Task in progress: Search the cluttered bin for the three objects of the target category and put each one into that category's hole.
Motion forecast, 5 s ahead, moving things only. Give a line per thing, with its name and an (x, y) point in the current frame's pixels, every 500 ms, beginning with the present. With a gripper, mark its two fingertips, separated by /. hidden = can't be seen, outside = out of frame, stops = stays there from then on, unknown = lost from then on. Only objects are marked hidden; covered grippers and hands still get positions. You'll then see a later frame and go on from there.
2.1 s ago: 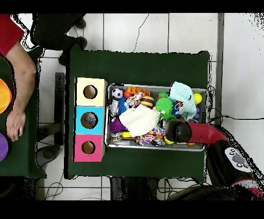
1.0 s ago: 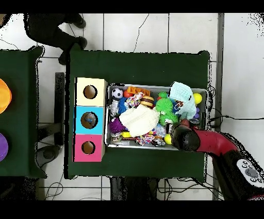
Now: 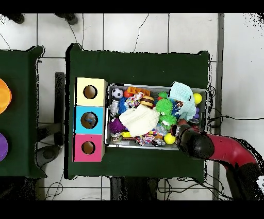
gripper: (176, 126)/(184, 126) (174, 125)/(182, 126) (168, 129)/(176, 129) (158, 133)/(166, 133) (152, 133)/(160, 133) (152, 133)/(160, 133) (152, 135)/(160, 135) (156, 136)/(164, 136) (162, 137)/(169, 137) (164, 136)/(171, 137) (163, 130)/(170, 130)

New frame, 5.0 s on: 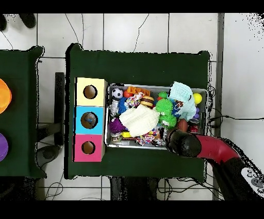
gripper: (163, 130)/(170, 130) (163, 124)/(170, 124) (164, 122)/(171, 122) (164, 122)/(171, 122) (163, 122)/(170, 123) (159, 124)/(167, 124) (157, 123)/(164, 123) (157, 121)/(165, 121) (160, 121)/(161, 121) (161, 121)/(161, 121) (156, 120)/(163, 121)

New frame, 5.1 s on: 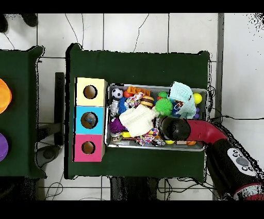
gripper: (156, 120)/(163, 121) (155, 120)/(163, 120) (159, 119)/(166, 119) (166, 117)/(174, 118) (169, 117)/(177, 118) (168, 118)/(176, 119) (163, 125)/(171, 125) (158, 131)/(166, 131) (157, 133)/(164, 133) (156, 133)/(163, 134) (154, 134)/(161, 134)

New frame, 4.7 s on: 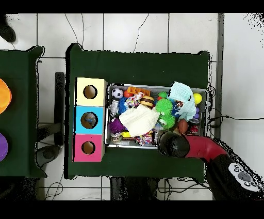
gripper: (155, 134)/(162, 134) (155, 133)/(162, 134) (155, 133)/(162, 133) (156, 133)/(163, 134) (161, 136)/(168, 136) (167, 137)/(174, 137) (168, 137)/(175, 138) (168, 136)/(175, 136) (167, 134)/(175, 135) stops

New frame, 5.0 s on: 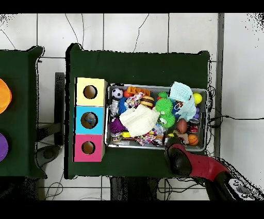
gripper: (168, 133)/(175, 134) (168, 133)/(175, 134) (163, 133)/(171, 133) (158, 132)/(166, 133) (159, 132)/(167, 133) (159, 134)/(167, 136) (153, 139)/(161, 141) (152, 139)/(159, 140) (151, 139)/(159, 140) (154, 138)/(161, 139) (154, 137)/(162, 138)

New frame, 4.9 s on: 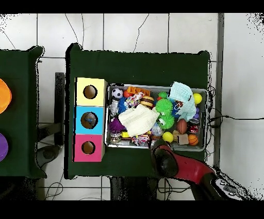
gripper: (154, 137)/(162, 138) (154, 137)/(161, 138) (154, 137)/(161, 138) (156, 137)/(159, 137) (158, 137)/(158, 137) (157, 137)/(158, 137) (154, 136)/(161, 137) (154, 136)/(161, 137) (154, 136)/(161, 137) (157, 134)/(164, 135) (158, 133)/(165, 134)

